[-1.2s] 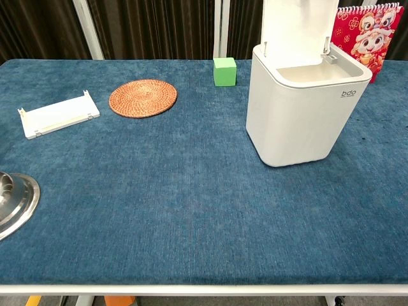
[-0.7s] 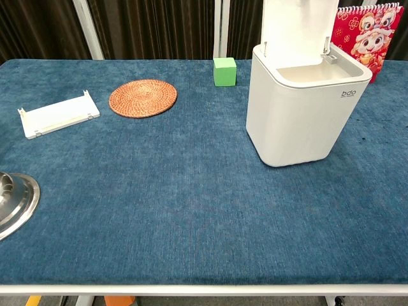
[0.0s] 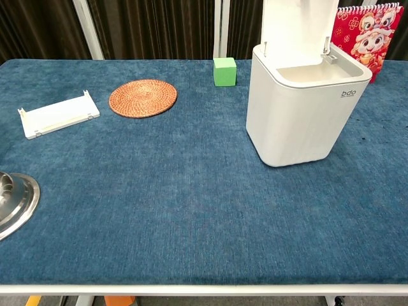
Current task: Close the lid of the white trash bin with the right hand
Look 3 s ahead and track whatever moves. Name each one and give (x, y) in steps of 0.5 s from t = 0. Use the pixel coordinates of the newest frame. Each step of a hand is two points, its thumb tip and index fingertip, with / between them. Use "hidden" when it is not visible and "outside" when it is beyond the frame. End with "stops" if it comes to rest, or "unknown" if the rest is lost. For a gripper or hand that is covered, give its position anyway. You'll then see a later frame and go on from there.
white trash bin lid: (298, 29) (298, 29) (298, 29) (305, 40) (312, 53) (310, 62) (310, 62)
right robot hand: outside outside outside outside (382, 35)/(323, 50) (385, 56)/(330, 63) (385, 26)/(353, 34)

